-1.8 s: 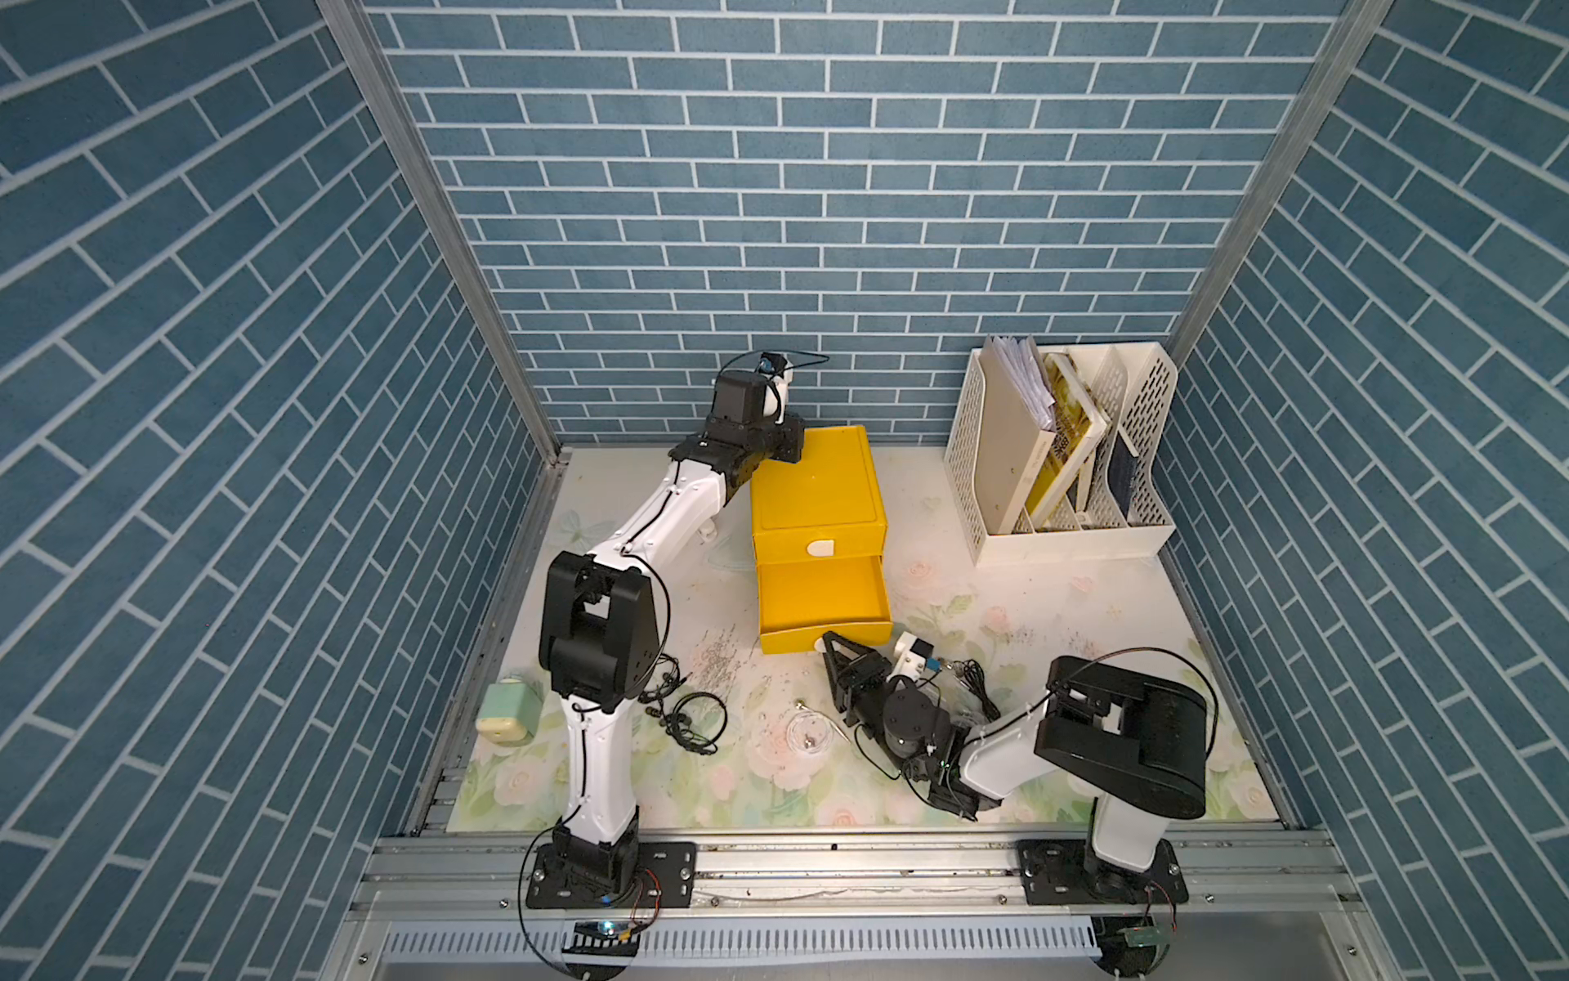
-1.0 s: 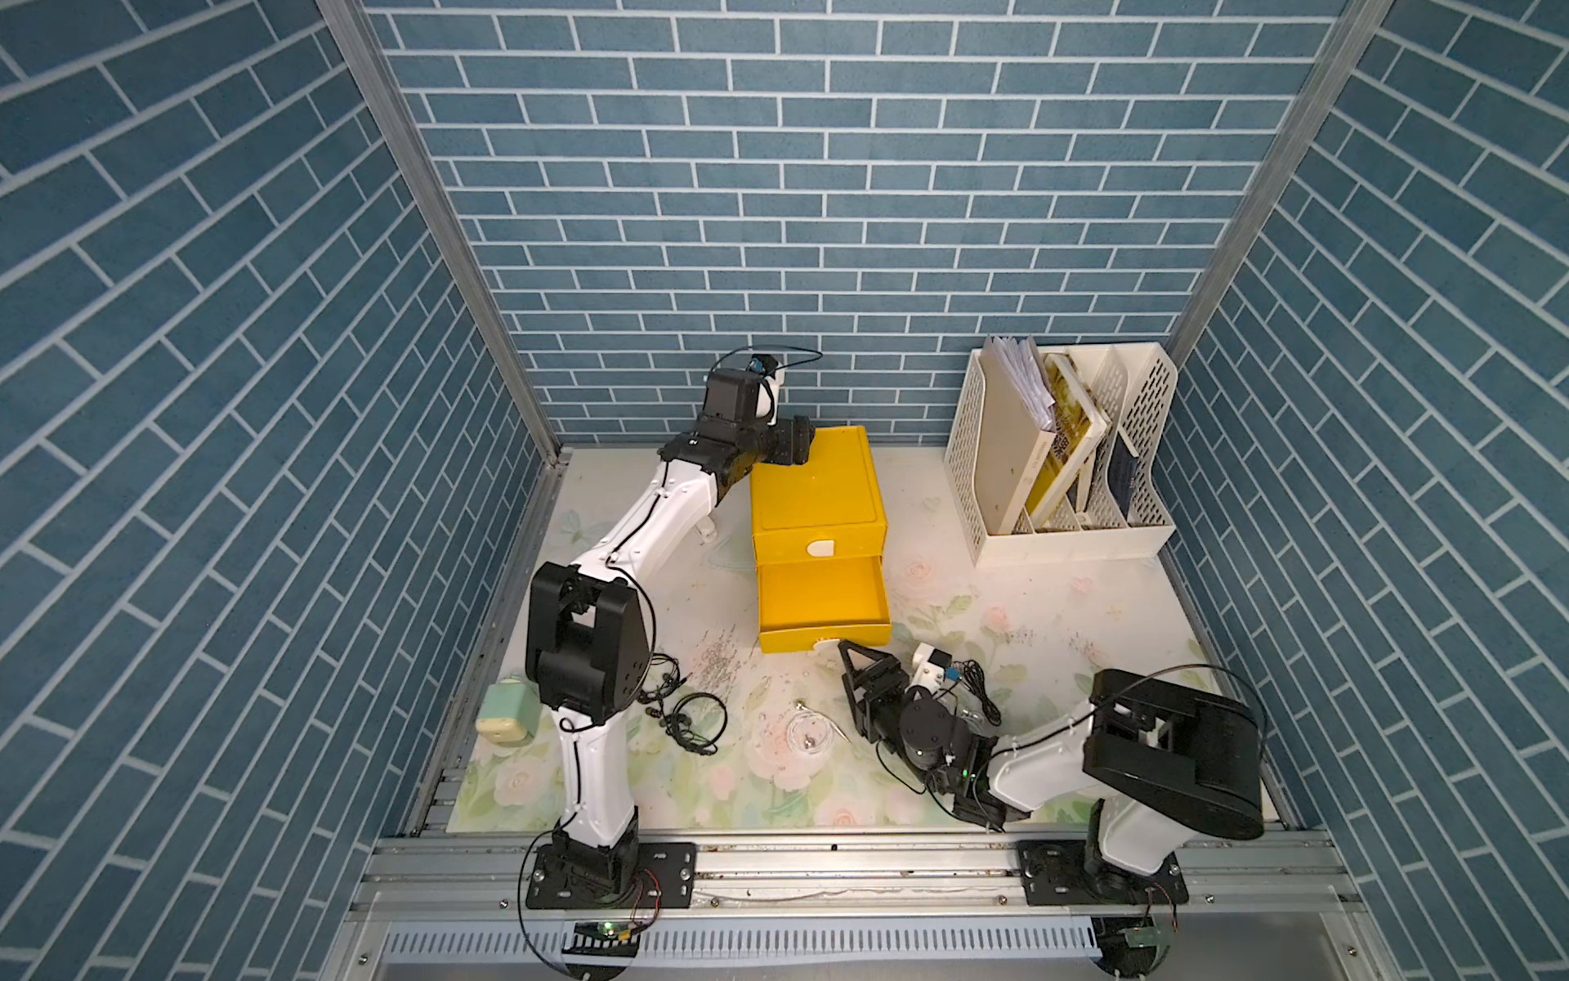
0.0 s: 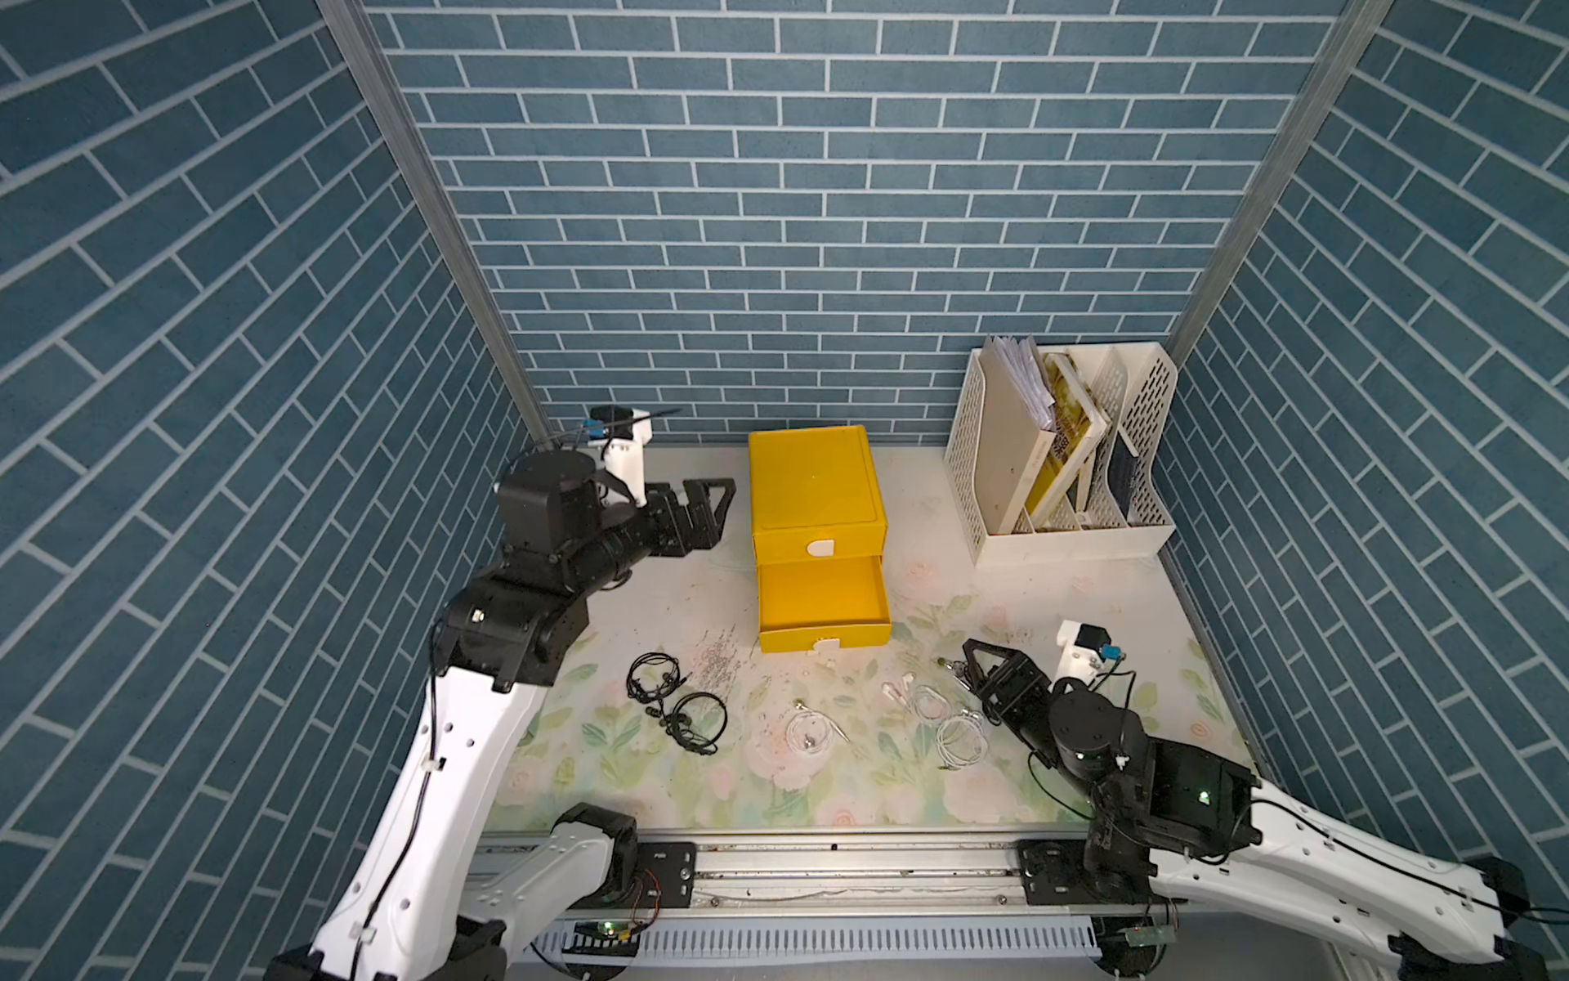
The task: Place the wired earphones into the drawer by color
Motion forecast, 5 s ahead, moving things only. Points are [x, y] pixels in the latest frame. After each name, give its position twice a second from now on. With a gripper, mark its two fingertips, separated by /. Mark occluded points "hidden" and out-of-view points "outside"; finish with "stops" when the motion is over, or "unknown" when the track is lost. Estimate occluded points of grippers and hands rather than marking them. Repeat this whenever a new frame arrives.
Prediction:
black wired earphones: [973, 687] [973, 687] [973, 687] [973, 687] [973, 687] [973, 686] [977, 670] [987, 611] [966, 559] [900, 561] [861, 574]
robot's left gripper: [673, 487]/[734, 484] [691, 614]/[745, 596] [691, 660]/[739, 634] [699, 646]/[745, 621] stops
robot's right gripper: [966, 645]/[989, 670] [941, 613]/[986, 623] [959, 642]/[1000, 648] [970, 689]/[1003, 691] [973, 695]/[1000, 696] [981, 698]/[994, 699] [986, 689]/[991, 689] [992, 624]/[997, 624] [976, 566]/[980, 566] [902, 583]/[907, 583] [862, 589]/[867, 589]

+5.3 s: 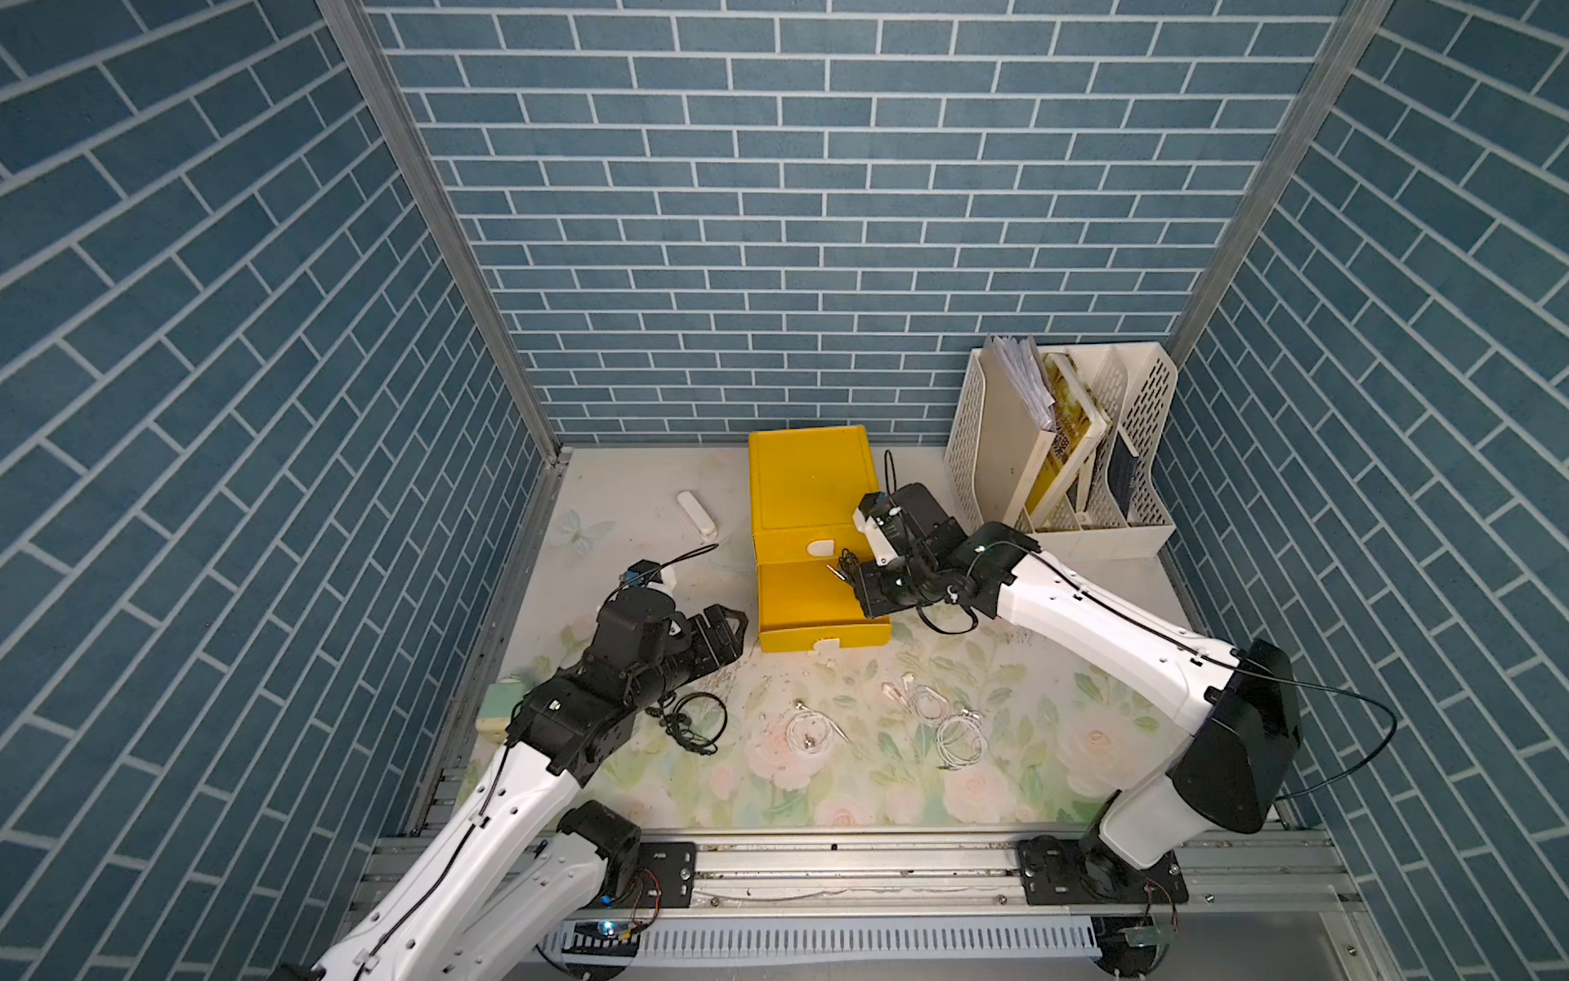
robot's left gripper: [702, 638]/[746, 618] [701, 640]/[745, 620] [702, 655]/[745, 632] [686, 696]/[733, 669] [680, 710]/[730, 683] [691, 714]/[738, 688] [699, 706]/[738, 688] [703, 702]/[729, 693] [712, 697]/[715, 696] stops
robot's right gripper: [855, 594]/[860, 593] [849, 592]/[853, 590] [855, 591]/[859, 589] [855, 588]/[859, 587] [846, 590]/[862, 582] [851, 589]/[868, 581] [876, 591]/[893, 584] [909, 601]/[926, 594] [917, 597]/[933, 591] stops

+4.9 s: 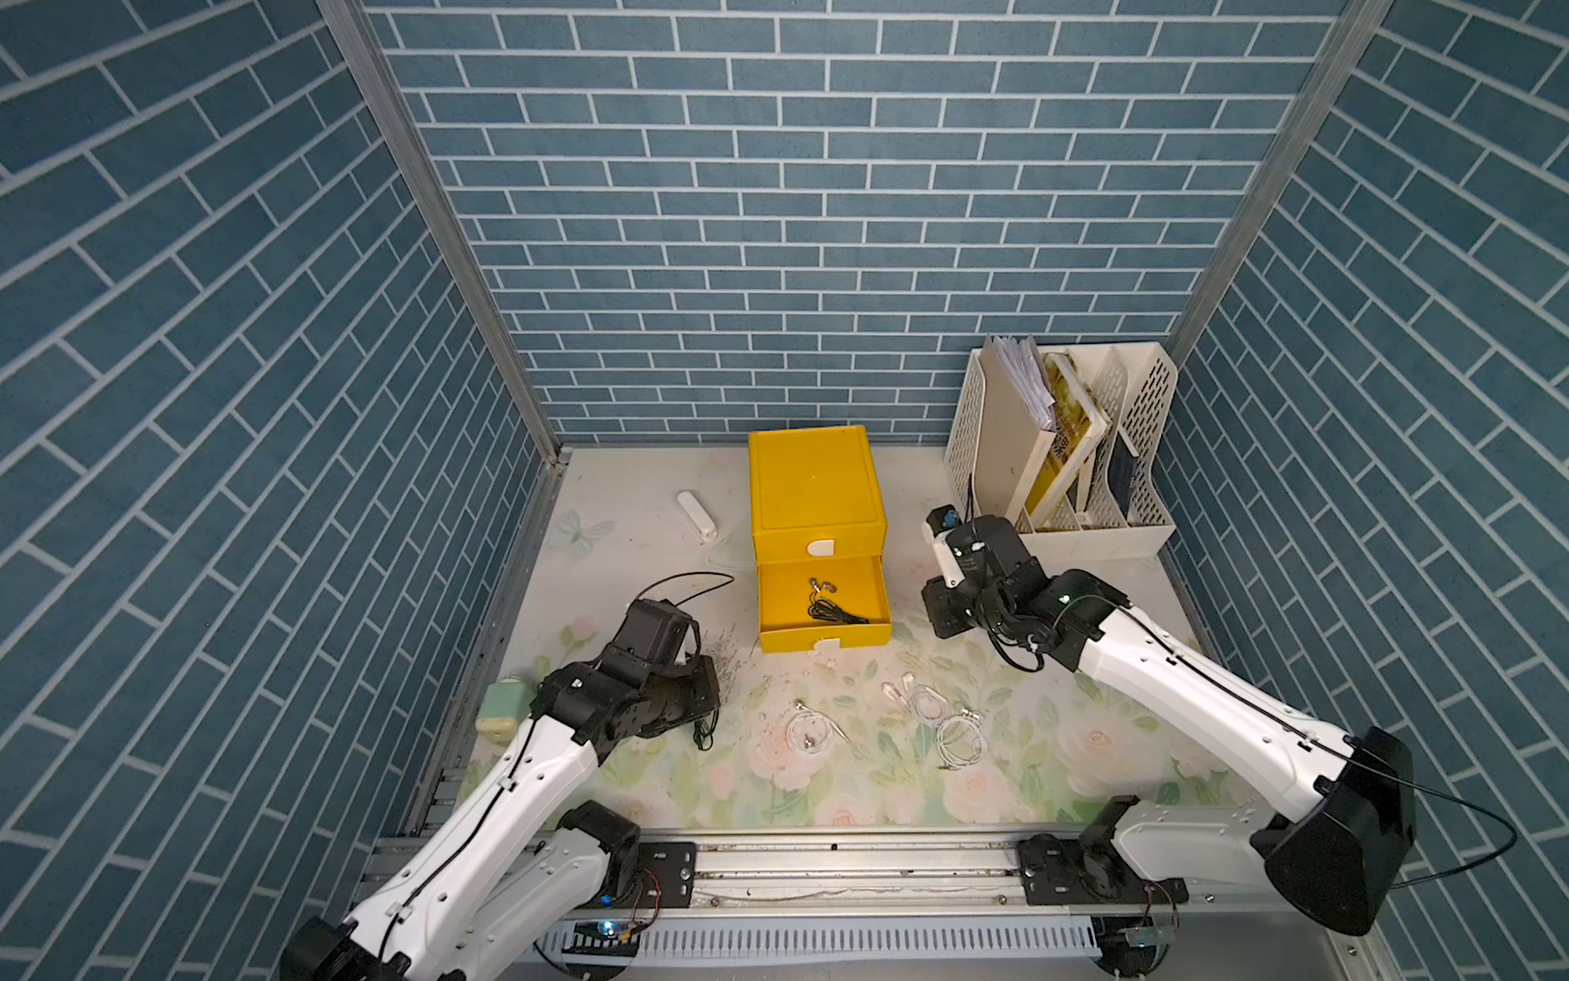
black wired earphones: [704, 719] [709, 706] [701, 686] [706, 629] [731, 608] [764, 601] [795, 607] [800, 605] stops
robot's left gripper: [715, 693]/[717, 692] [719, 680]/[721, 679] [710, 656]/[713, 655] [714, 599]/[716, 598] [729, 568]/[731, 567] [790, 574]/[793, 574] [806, 575]/[809, 574] stops
robot's right gripper: [925, 595]/[939, 589] [892, 606]/[908, 599] [875, 612]/[891, 605] [875, 620]/[891, 612] [878, 616]/[895, 608] [888, 611]/[906, 604] [906, 611]/[923, 605] [917, 616]/[934, 610] [925, 630]/[942, 624] stops

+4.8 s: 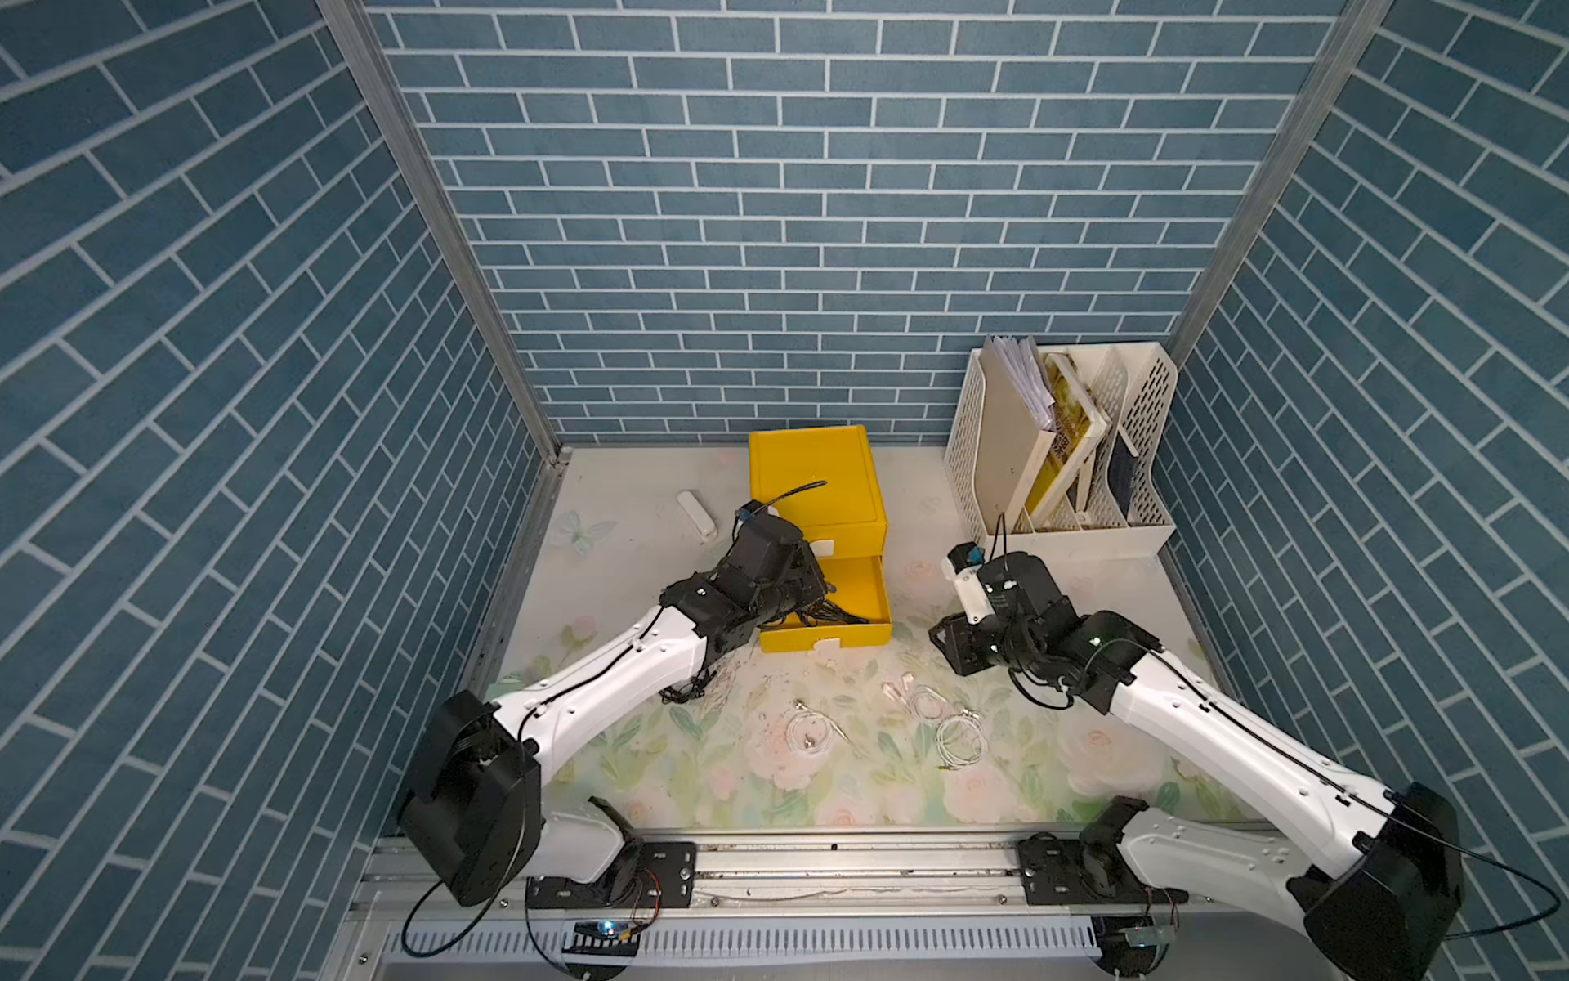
robot's left gripper: [817, 572]/[819, 571] [810, 579]/[819, 575] [794, 586]/[823, 574] [736, 591]/[783, 573] [676, 655]/[733, 625] [679, 663]/[727, 632] [680, 676]/[726, 648] [679, 677]/[721, 653] [680, 670]/[716, 652] [681, 668]/[712, 658] [690, 663]/[695, 662]

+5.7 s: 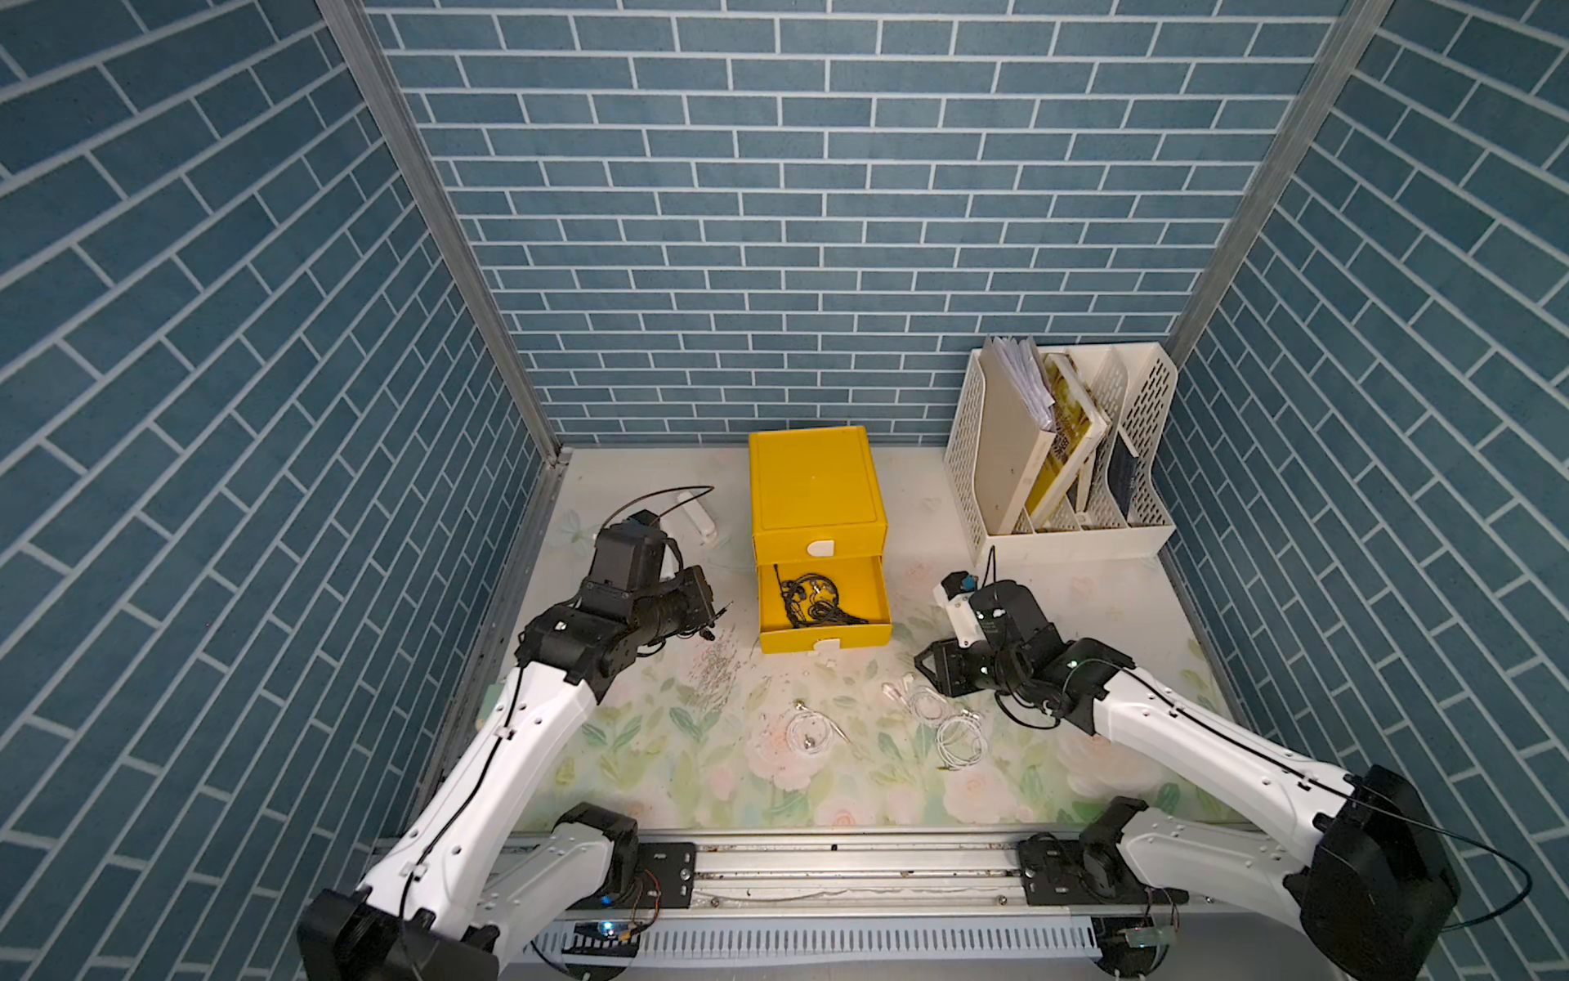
black wired earphones: [701, 620] [758, 608] [801, 600] [823, 598] [815, 601] [805, 602] stops
robot's left gripper: [708, 592]/[711, 590] [758, 577]/[761, 576] [812, 569]/[815, 568] [846, 568]/[849, 568] [835, 564]/[838, 563] [815, 573]/[817, 572] [810, 574]/[813, 573] [802, 574]/[824, 566] [827, 566]/[853, 560] [821, 400]/[828, 398] [817, 410]/[822, 409]
robot's right gripper: [916, 661]/[935, 658] [914, 659]/[934, 656] [916, 659]/[935, 655] [919, 662]/[938, 658] [921, 660]/[941, 657] [923, 661]/[943, 657] [924, 664]/[943, 660] [925, 665]/[944, 661] [906, 678]/[907, 678] [863, 696]/[864, 696] [844, 673]/[844, 673]

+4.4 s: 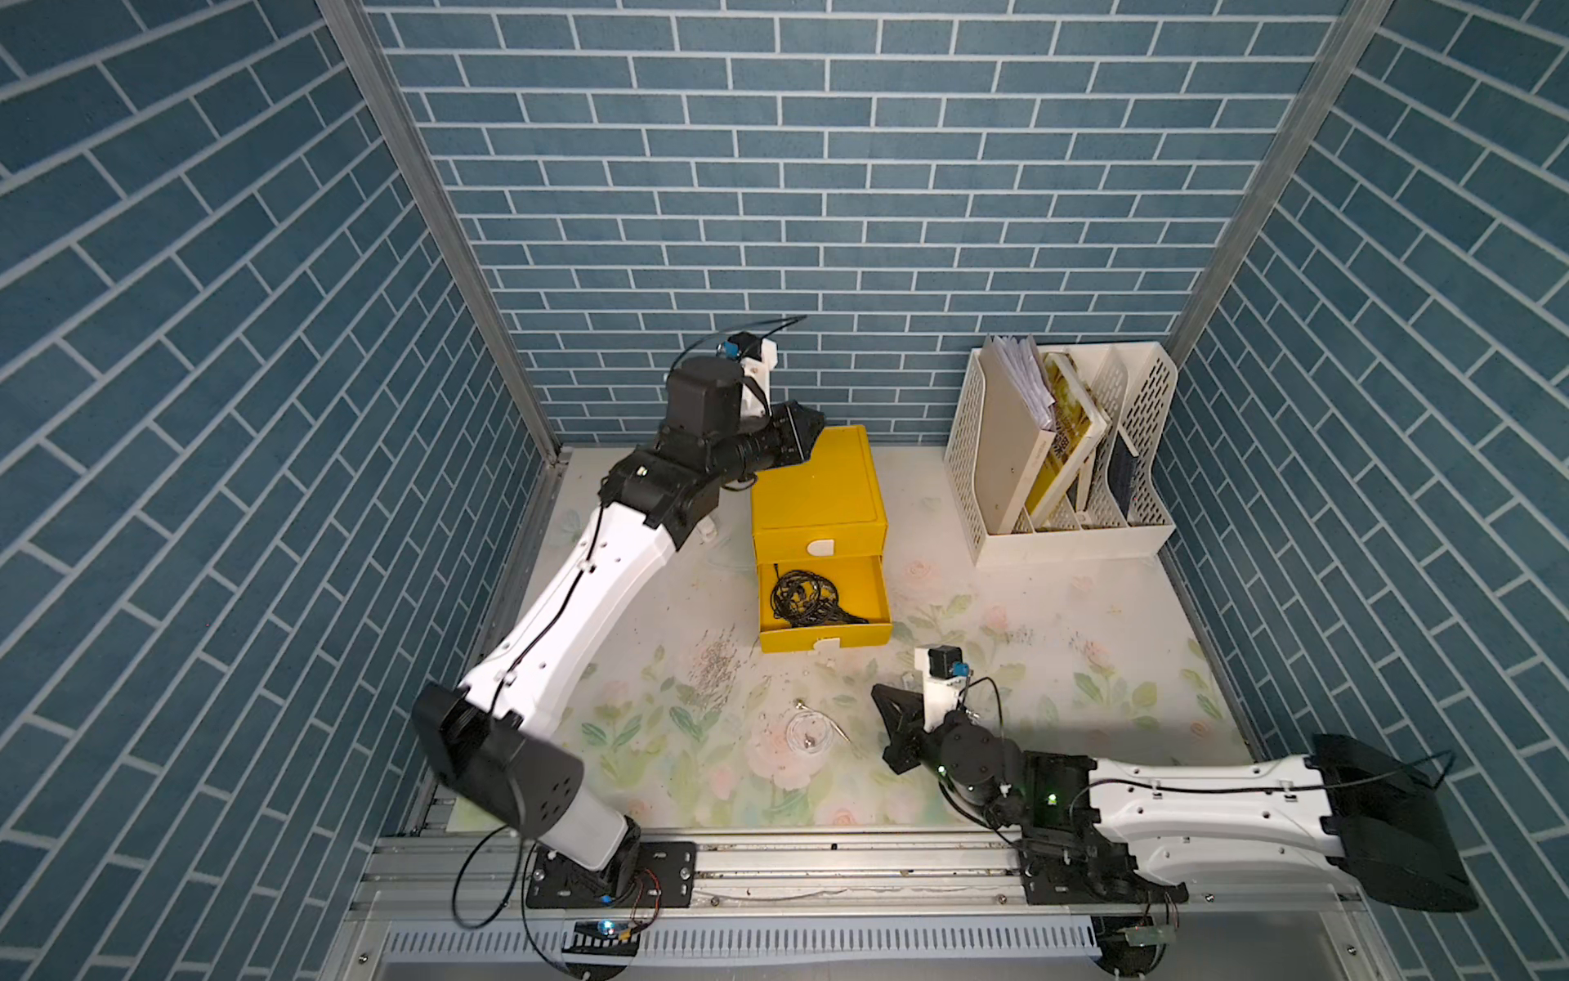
yellow drawer: [824, 603] [824, 603] [822, 598] [821, 590] [819, 576] stops
black wired earphones: [836, 606] [836, 606] [835, 598] [832, 587] [831, 571] hidden hidden hidden hidden hidden hidden
black wired earphones: [802, 601] [802, 601] [800, 593] [799, 582] [799, 569] hidden hidden hidden hidden hidden hidden
robot's right gripper: [876, 689]/[876, 689] [843, 681]/[843, 680] [853, 643]/[853, 643] [841, 615]/[841, 615] [839, 587]/[840, 587] [835, 575]/[836, 575] [834, 571]/[834, 571] [841, 582]/[841, 582] [825, 611]/[835, 623] [817, 609]/[823, 623] [818, 599]/[820, 615]

